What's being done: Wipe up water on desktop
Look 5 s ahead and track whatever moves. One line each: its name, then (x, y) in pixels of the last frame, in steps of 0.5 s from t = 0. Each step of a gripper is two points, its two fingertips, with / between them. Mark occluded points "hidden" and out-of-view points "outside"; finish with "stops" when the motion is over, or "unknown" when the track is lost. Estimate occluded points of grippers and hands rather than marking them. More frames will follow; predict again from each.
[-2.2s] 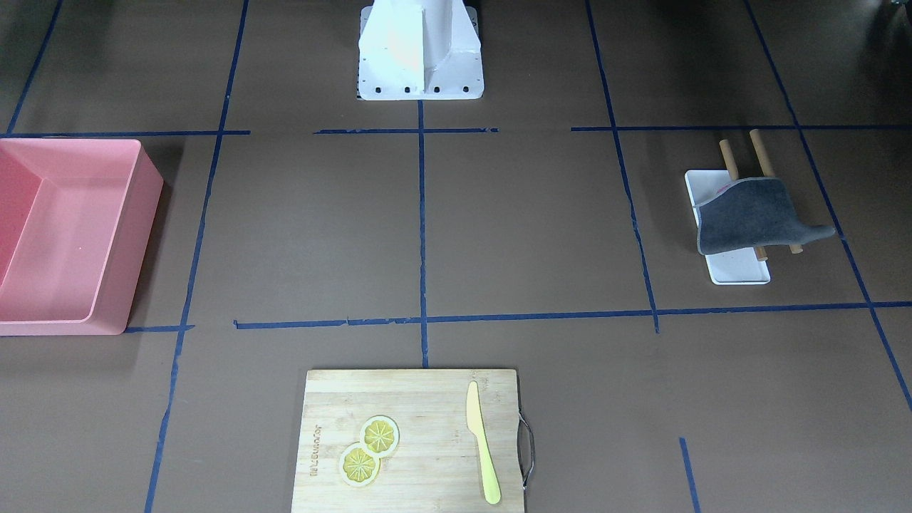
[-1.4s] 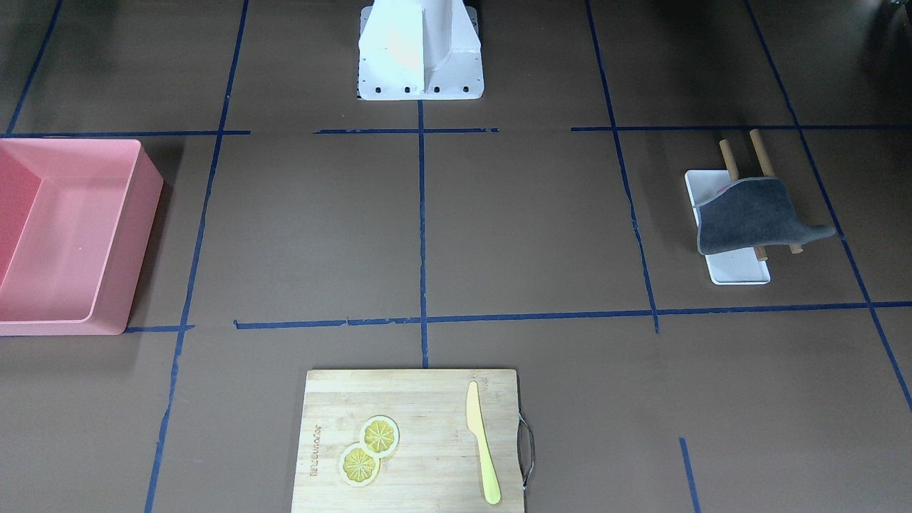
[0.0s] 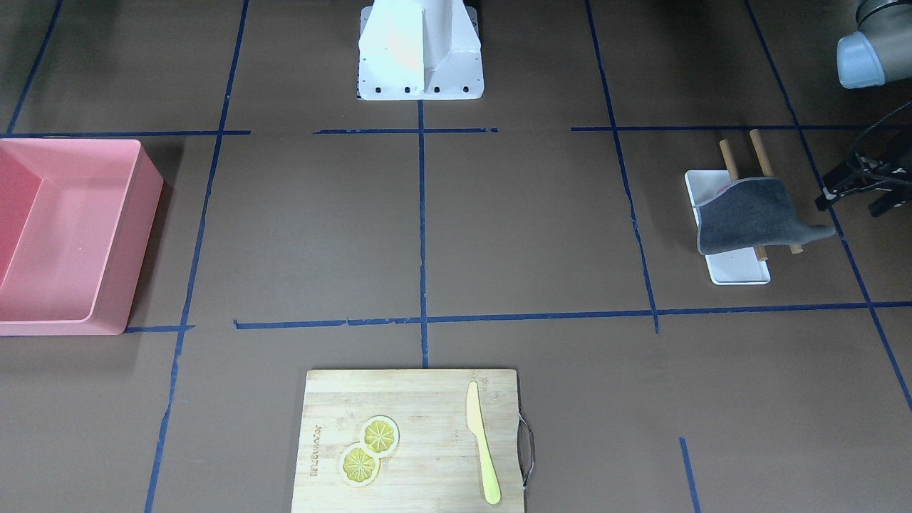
grey cloth: (752, 215) (752, 215) (752, 215) (752, 215) (752, 215) (744, 217) (735, 218) (727, 219) (667, 206) (582, 188) (492, 169)
robot's left gripper: (869, 213)/(819, 207) (834, 210)/(787, 206) (823, 210)/(776, 206) (803, 213)/(774, 210) (790, 212)/(782, 211) (785, 206)/(783, 206) (779, 200)/(777, 200) (756, 199)/(754, 200) (703, 187)/(702, 187) (602, 161)/(602, 162) (519, 145)/(519, 146)
robot's right gripper: outside outside outside outside outside outside outside outside outside (121, 205)/(66, 253) (274, 184)/(229, 235)

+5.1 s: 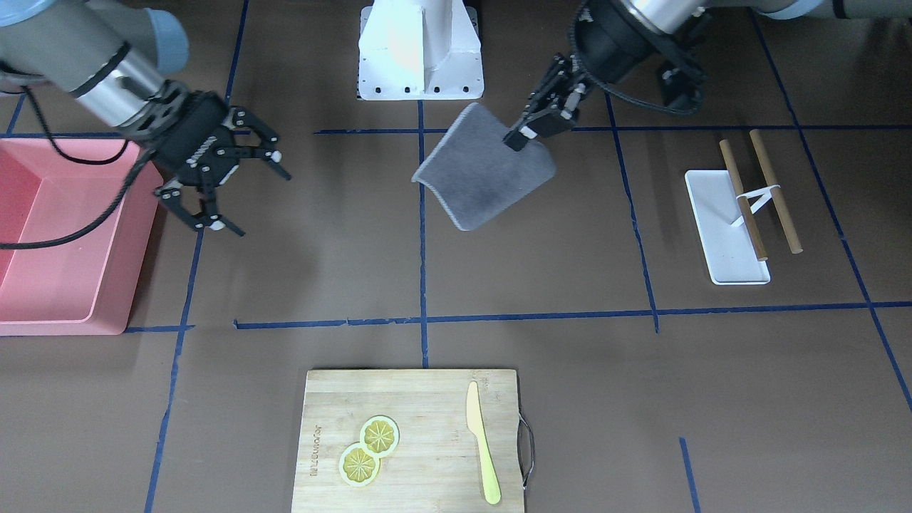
grey cloth: (483, 167) (448, 157) (413, 148) (399, 136) (400, 138) (407, 149) (374, 171) (338, 194) (324, 204) (318, 208) (312, 212)
robot's left gripper: (508, 144)/(508, 146) (449, 132)/(449, 133) (434, 123)/(434, 124) (419, 108)/(419, 109) (418, 105)/(417, 106) (424, 102)/(419, 111) (486, 106)/(458, 123) (554, 143)/(512, 156) (668, 166)/(613, 168) (863, 182)/(797, 173) outside/(900, 156)
robot's right gripper: (287, 181)/(242, 232) (361, 147)/(323, 194) (379, 126)/(344, 173) (380, 125)/(347, 170) (374, 145)/(362, 162) (368, 153)/(367, 154) (358, 162)/(357, 164) (322, 189)/(321, 189) (295, 192)/(293, 192) (280, 188)/(278, 188) (289, 188)/(287, 188)

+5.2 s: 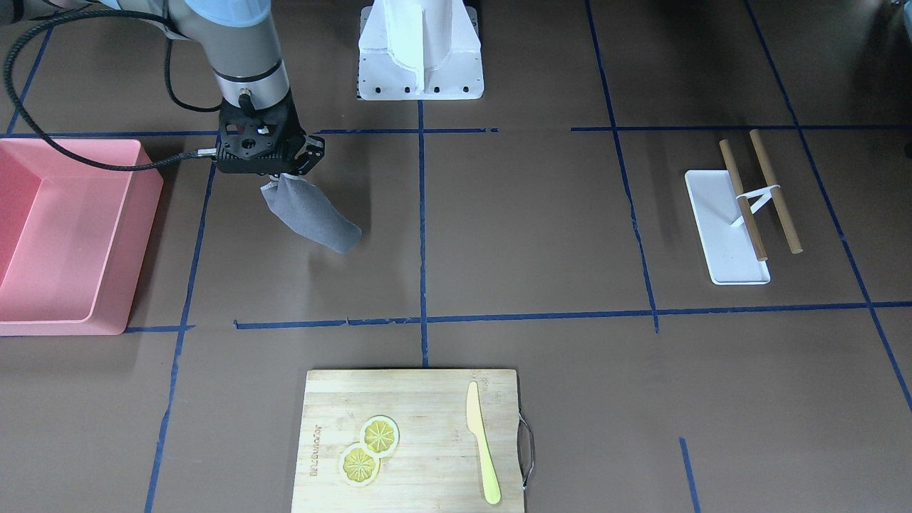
grey cloth: (309, 214) (298, 226) (326, 234) (360, 242) (364, 244) (329, 238) (346, 239) (363, 239) (378, 238) (369, 236) (311, 235)
robot's right gripper: (290, 190)/(289, 190) (267, 202)/(266, 202) (299, 211)/(297, 211) (395, 211)/(393, 211) (356, 210)/(355, 209) (263, 207)/(261, 207) (216, 201)/(214, 201) (325, 209)/(324, 209) (414, 192)/(413, 192) (365, 201)/(364, 200) (262, 200)/(260, 200)

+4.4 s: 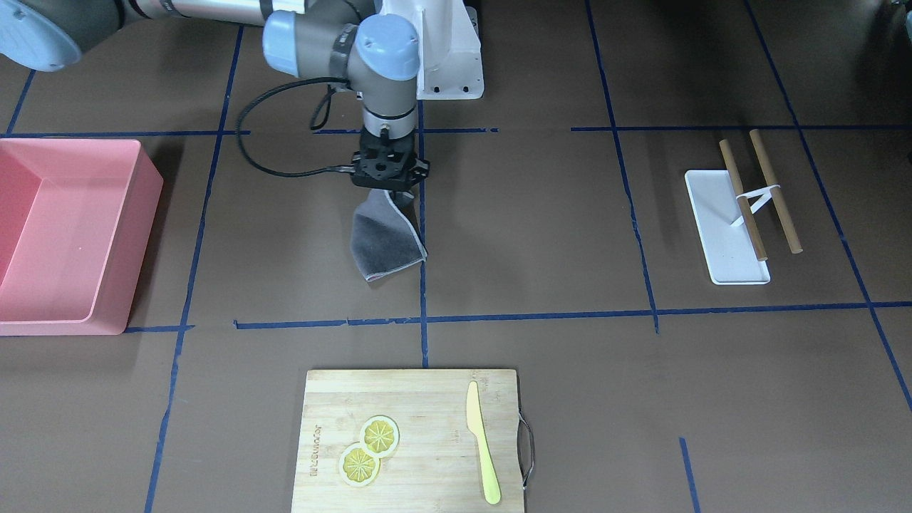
grey cloth: (386, 237) (328, 235) (271, 234) (213, 232) (110, 228) (43, 217) (32, 213) (49, 227) (64, 239) stops
robot's right gripper: (393, 199)/(392, 199) (292, 201)/(291, 201) (222, 198)/(221, 198) (191, 199)/(189, 199) (73, 194)/(71, 194) outside outside outside outside outside outside

